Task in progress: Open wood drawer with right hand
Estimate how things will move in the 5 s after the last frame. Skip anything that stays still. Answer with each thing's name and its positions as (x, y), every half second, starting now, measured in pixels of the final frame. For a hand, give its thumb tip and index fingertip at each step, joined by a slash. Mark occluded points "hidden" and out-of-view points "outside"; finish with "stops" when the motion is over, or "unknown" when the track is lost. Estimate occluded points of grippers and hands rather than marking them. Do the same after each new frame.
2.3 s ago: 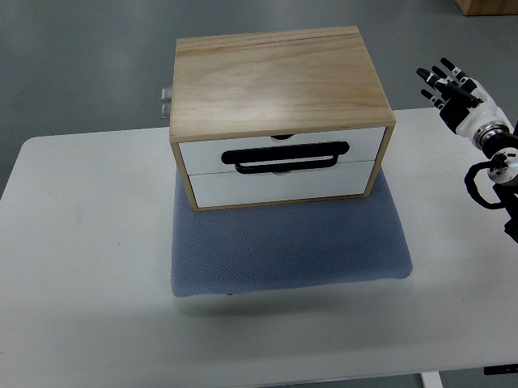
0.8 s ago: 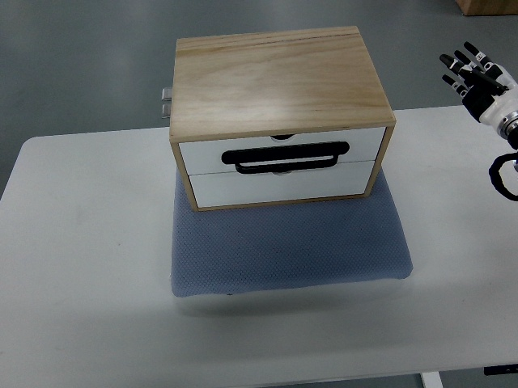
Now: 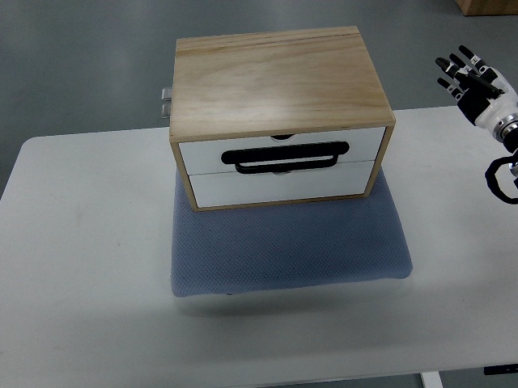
black and white robot hand: (437, 61)/(461, 47) (444, 56)/(468, 42) outside outside (334, 72)/(283, 5) (316, 124)/(258, 67) (300, 181)/(245, 135) (297, 193)/(248, 149) (295, 199)/(251, 155) (301, 203)/(259, 159) (304, 209)/(261, 166)

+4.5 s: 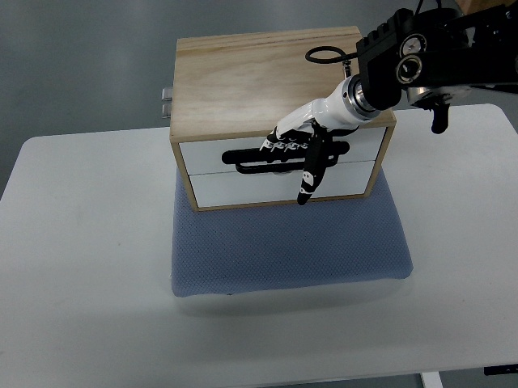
white-front wooden drawer with black handle: (282, 150) (283, 153) (285, 159) (288, 171) (290, 180) stops
black and white robot hand: (301, 203)/(259, 159) (304, 209)/(261, 166) (311, 219)/(264, 177) (324, 238)/(270, 198) (336, 255)/(274, 218) (337, 257)/(273, 218) (318, 221)/(250, 180) (295, 76)/(263, 39) outside outside outside

